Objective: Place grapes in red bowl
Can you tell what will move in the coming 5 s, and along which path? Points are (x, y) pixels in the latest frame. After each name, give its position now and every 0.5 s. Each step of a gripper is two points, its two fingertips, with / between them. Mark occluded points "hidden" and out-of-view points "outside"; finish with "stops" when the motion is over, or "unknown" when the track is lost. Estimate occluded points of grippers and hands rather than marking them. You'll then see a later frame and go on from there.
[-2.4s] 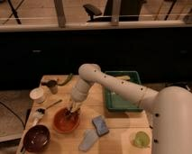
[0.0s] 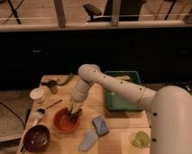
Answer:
gripper: (69, 111)/(72, 114) (69, 111)/(71, 112) (69, 111)/(71, 112) (68, 109)/(73, 113) (67, 108)/(74, 115) (65, 104)/(77, 116) (63, 100)/(80, 117) stops

